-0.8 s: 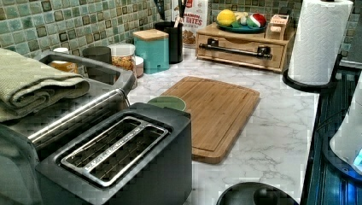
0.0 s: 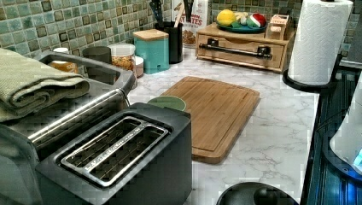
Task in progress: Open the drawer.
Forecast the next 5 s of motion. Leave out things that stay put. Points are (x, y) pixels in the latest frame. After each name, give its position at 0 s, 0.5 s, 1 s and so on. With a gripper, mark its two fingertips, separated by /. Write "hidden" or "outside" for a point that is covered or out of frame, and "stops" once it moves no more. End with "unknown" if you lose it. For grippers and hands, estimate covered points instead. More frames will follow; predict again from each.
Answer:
robot gripper: (161, 24)/(188, 21) (170, 32)/(191, 28) (195, 32)/(211, 26) (220, 36)/(233, 28) (221, 44)/(233, 34) (219, 52)/(229, 41) (222, 55)/(232, 44) (218, 59)/(229, 49) (219, 63)/(230, 52) (221, 67)/(232, 55) (214, 73)/(226, 61)

